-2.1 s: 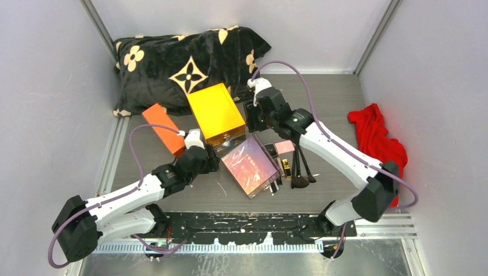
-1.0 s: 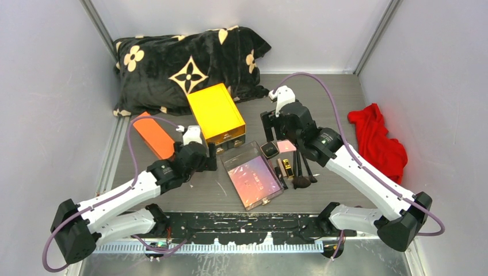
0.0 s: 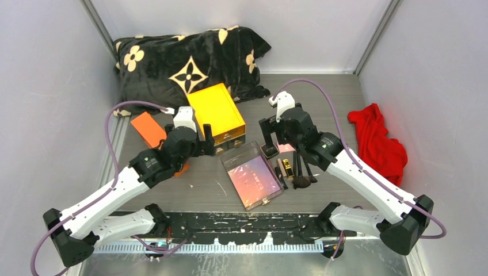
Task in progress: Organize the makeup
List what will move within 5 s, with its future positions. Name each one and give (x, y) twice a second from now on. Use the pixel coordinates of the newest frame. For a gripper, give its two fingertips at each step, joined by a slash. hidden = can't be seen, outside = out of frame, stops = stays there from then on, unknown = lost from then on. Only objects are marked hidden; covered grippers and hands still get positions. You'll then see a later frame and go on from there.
orange drawer housing: (160, 144) (160, 144) (160, 144) (160, 144) (160, 144) (160, 144) (160, 144) (160, 143) (160, 142) (166, 131) (169, 121)
robot's left gripper: (188, 138)/(213, 139) (165, 134)/(191, 128) (150, 138)/(175, 129) (134, 148)/(159, 135) (117, 152)/(142, 137) (108, 159)/(134, 143) (108, 162)/(134, 146) (107, 163)/(132, 147) (107, 164)/(133, 148) (108, 164)/(133, 148) (111, 163)/(137, 148)
robot's right gripper: (265, 133)/(288, 122) (259, 133)/(281, 121) (242, 140)/(260, 125) (219, 145)/(235, 126) (185, 152)/(199, 131) (164, 161)/(177, 141) (154, 159)/(168, 139) (158, 157)/(173, 139) (163, 152)/(175, 138) (177, 137)/(190, 128) (180, 118)/(191, 113)

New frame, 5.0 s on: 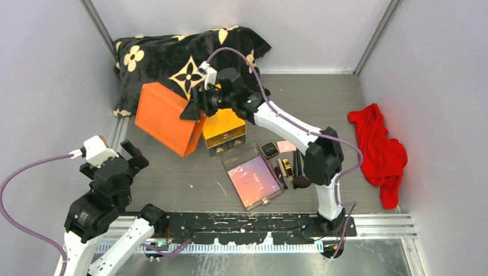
orange drawer housing: (169, 120) (190, 103) (208, 96) (211, 97) (212, 98) (212, 98) (213, 98) (214, 98) stops
robot's left gripper: (111, 163)/(137, 148) (113, 161)/(139, 147) (115, 161)/(141, 147) (121, 155)/(147, 143) (123, 154)/(149, 142) (124, 153)/(150, 141) (125, 153)/(151, 141) (126, 152)/(152, 140) (128, 151)/(154, 140) stops
robot's right gripper: (181, 116)/(193, 111) (209, 95)/(220, 95) (223, 97)/(230, 103) (227, 103)/(234, 110) (225, 105)/(232, 111) (227, 106)/(235, 112) (228, 102)/(238, 107) (232, 101)/(243, 104) (237, 102)/(250, 103) (243, 104)/(258, 103) (255, 97)/(257, 97)

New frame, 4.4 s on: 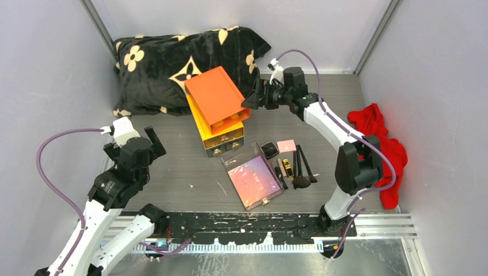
robot's left gripper: (129, 150)/(155, 139) (130, 150)/(156, 139) (134, 149)/(160, 138) (150, 141)/(174, 131) (152, 135)/(175, 125) (156, 134)/(178, 124) (163, 136)/(184, 127) (166, 131)/(187, 122) stops
robot's right gripper: (243, 105)/(257, 104) (252, 97)/(258, 97) (254, 105)/(254, 105) (251, 104)/(251, 104) (245, 106)/(245, 106) (242, 107)/(242, 107) (244, 107)/(244, 107) (242, 107)/(242, 107) (238, 100)/(238, 100) (234, 106)/(234, 106) (240, 106)/(240, 106)

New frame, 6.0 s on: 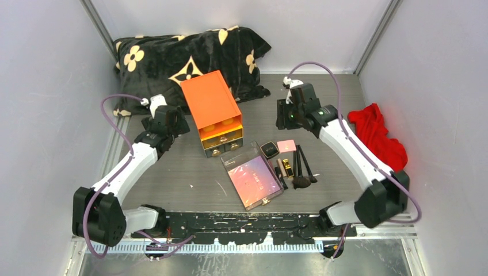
clear drawer with pink palette: (252, 176) (252, 176) (252, 176) (252, 176) (253, 173) (254, 172) (255, 172) (250, 171) (244, 167) (239, 162) (236, 158)
robot's right gripper: (277, 124)/(287, 123) (279, 161)/(288, 159) (279, 179)/(287, 178) (277, 186)/(285, 185) (279, 185)/(280, 185) (283, 186)/(283, 186) (287, 186)/(287, 186) (281, 181)/(281, 181) (275, 174)/(275, 173) (271, 169)/(271, 169) (268, 165)/(268, 165)

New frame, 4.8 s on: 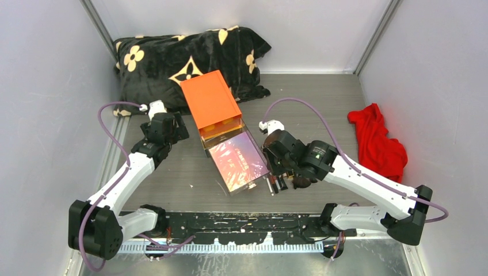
clear drawer with pink palette: (236, 159) (235, 157) (233, 156) (235, 156) (232, 153) (230, 149) (228, 144) (224, 137) (220, 129) (217, 122) (213, 111)
robot's right gripper: (269, 166)/(269, 166) (266, 164)/(266, 164) (265, 164)/(265, 164) (268, 165)/(268, 164) (263, 165)/(263, 165) (260, 158)/(260, 158) (257, 152)/(257, 152) (255, 146)/(255, 146) (249, 135)/(249, 135) (247, 128)/(247, 128) (242, 116)/(242, 116)

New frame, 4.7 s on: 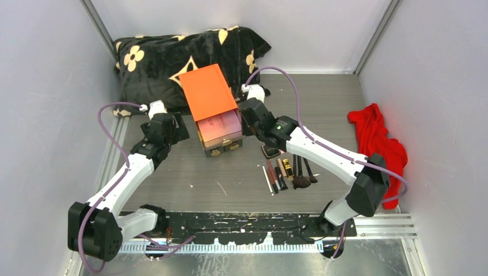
clear drawer with pink palette: (216, 118) (211, 104) (213, 110) stops
black square compact: (271, 150) (271, 150) (271, 150) (271, 150) (271, 150) (271, 150) (271, 150) (270, 150) (270, 150) (271, 138) (265, 118)
robot's right gripper: (245, 123)/(245, 123) (238, 109)/(239, 108) (238, 111)/(247, 110) (242, 110)/(252, 108) (253, 105)/(271, 101) (266, 136)/(285, 131) (261, 151)/(278, 146) (261, 151)/(278, 146) (264, 149)/(275, 146) (266, 147)/(281, 144) (258, 107)/(274, 104)

